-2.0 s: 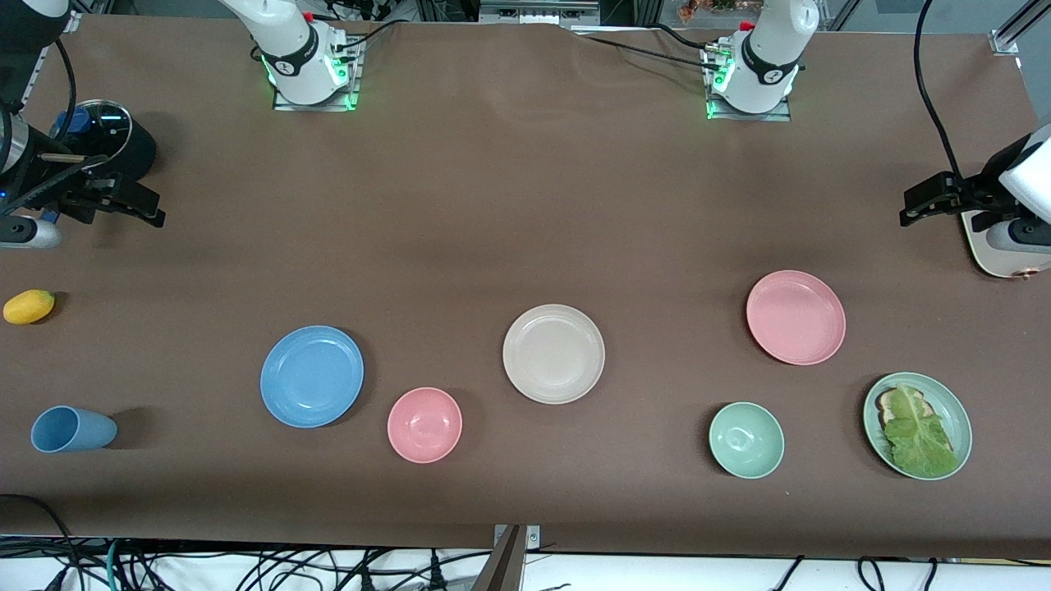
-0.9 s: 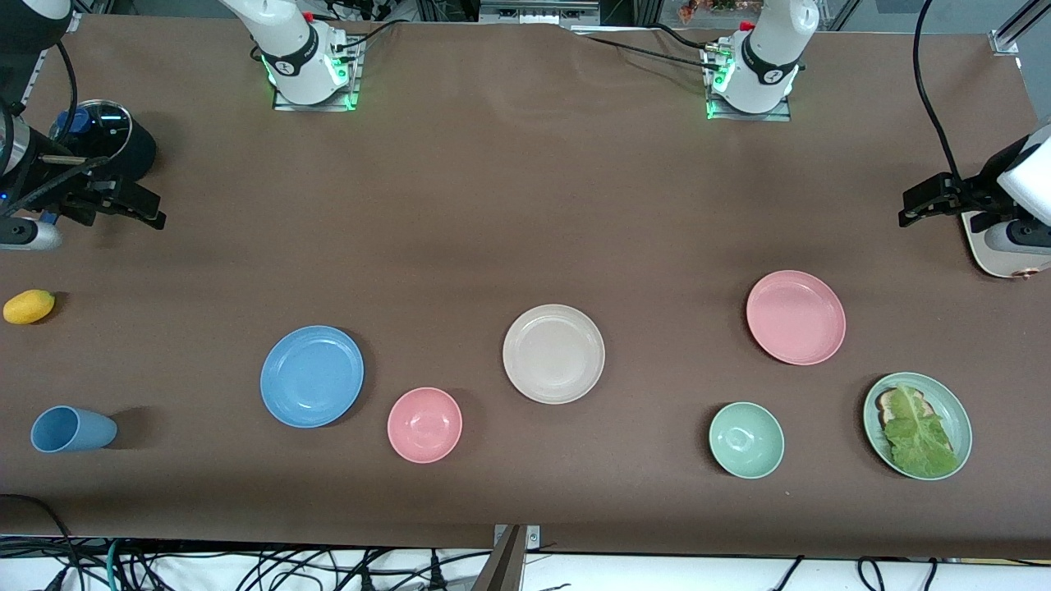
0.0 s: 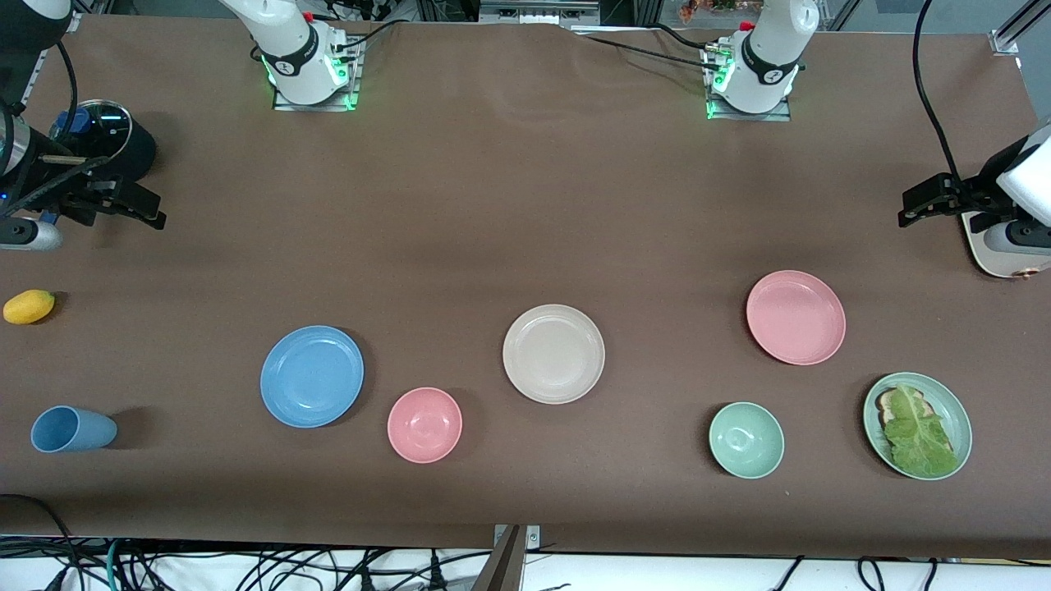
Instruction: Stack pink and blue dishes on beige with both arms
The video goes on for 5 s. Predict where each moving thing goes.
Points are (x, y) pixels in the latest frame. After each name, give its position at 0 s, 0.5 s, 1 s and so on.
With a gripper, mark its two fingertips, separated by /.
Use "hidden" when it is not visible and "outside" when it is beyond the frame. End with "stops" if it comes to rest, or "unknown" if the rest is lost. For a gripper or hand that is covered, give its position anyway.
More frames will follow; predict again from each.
pink plate: (795, 317) (795, 317) (795, 317) (795, 317) (795, 317) (795, 317) (795, 317) (795, 317) (794, 315) (771, 315) (690, 321)
robot's left gripper: (903, 220)/(969, 225) (902, 220)/(969, 225) (901, 220)/(968, 225) (901, 220)/(968, 225) (912, 226)/(977, 229) (852, 271)/(904, 272) (838, 309)/(883, 307) (817, 306)/(854, 305) (832, 306)/(837, 306) (827, 309)/(830, 309) (738, 298)/(740, 298)
robot's right gripper: (95, 220)/(159, 224) (95, 220)/(159, 224) (95, 220)/(159, 224) (95, 220)/(159, 224) (95, 221)/(159, 224) (114, 249)/(175, 252) (154, 275)/(210, 277) (162, 326)/(216, 326) (216, 367)/(263, 364) (234, 379)/(279, 377) (253, 381)/(283, 379)

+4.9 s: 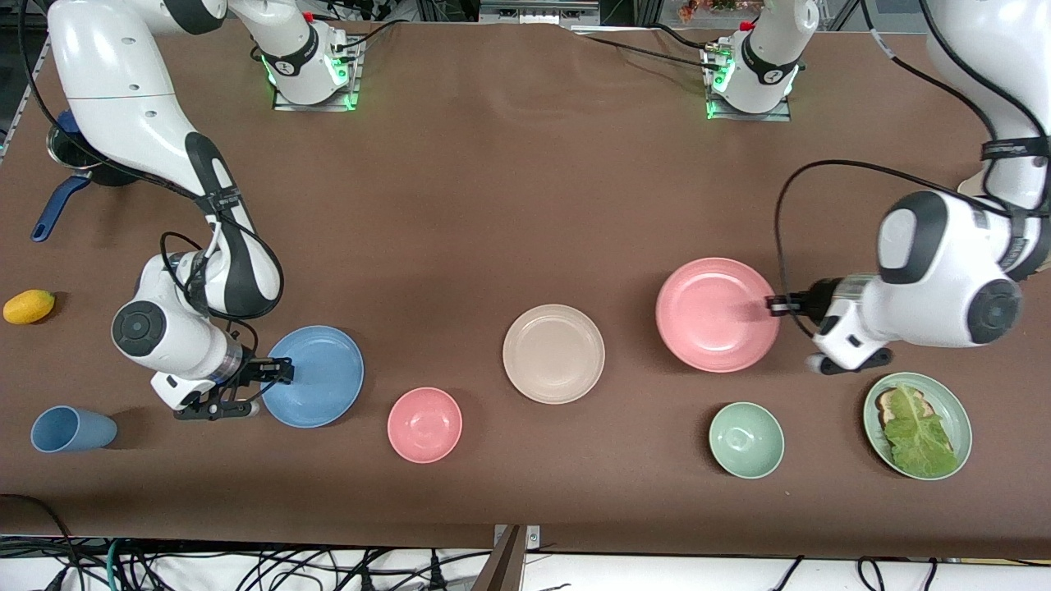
pink plate: (718, 315) (588, 343) (566, 349) (553, 353) (553, 353) (553, 353) (553, 353) hidden hidden hidden hidden
blue plate: (312, 376) (320, 374) (327, 366) (364, 350) (460, 327) (537, 327) (556, 340) (554, 351) stops
robot's left gripper: (766, 301)/(769, 300) (636, 321)/(638, 320) (601, 339)/(607, 338) (639, 347)/(675, 334) (740, 344)/(782, 333) (828, 336)/(869, 329) (875, 280)/(930, 277) (890, 219)/(952, 221) stops
robot's right gripper: (247, 381)/(285, 379) (271, 375)/(280, 374) (272, 375)/(276, 375) (289, 352)/(292, 352) (406, 319)/(408, 319) (505, 312)/(507, 313) (504, 326)/(506, 327) (506, 336)/(508, 336) (497, 338)/(516, 343) (474, 344)/(502, 351) (360, 345)/(409, 357)

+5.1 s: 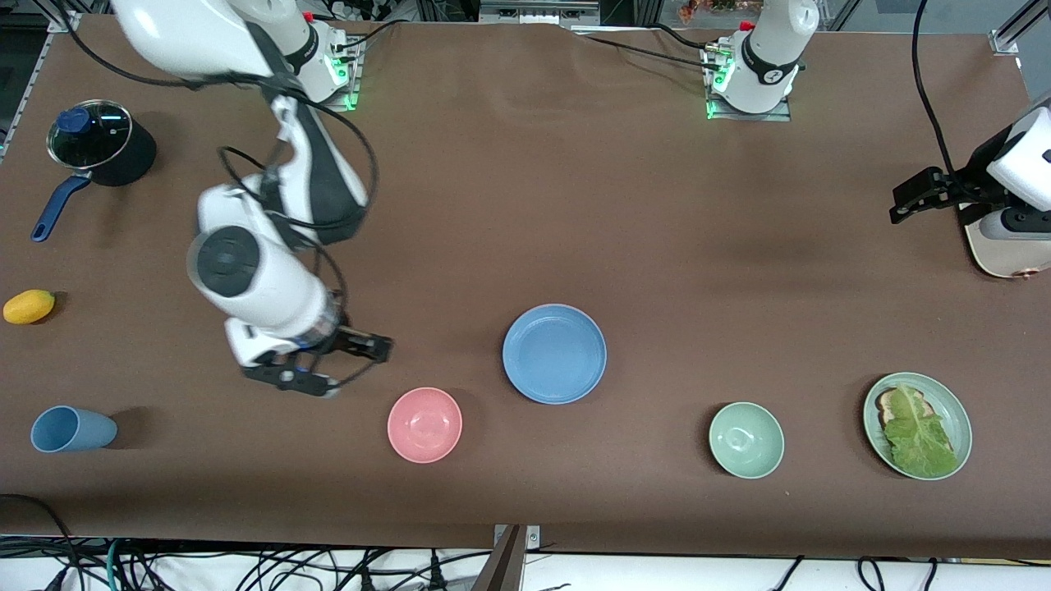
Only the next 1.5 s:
robot's right gripper: (327, 344)/(376, 357) (216, 274)/(274, 281) (160, 225)/(219, 231) (145, 216)/(201, 223)

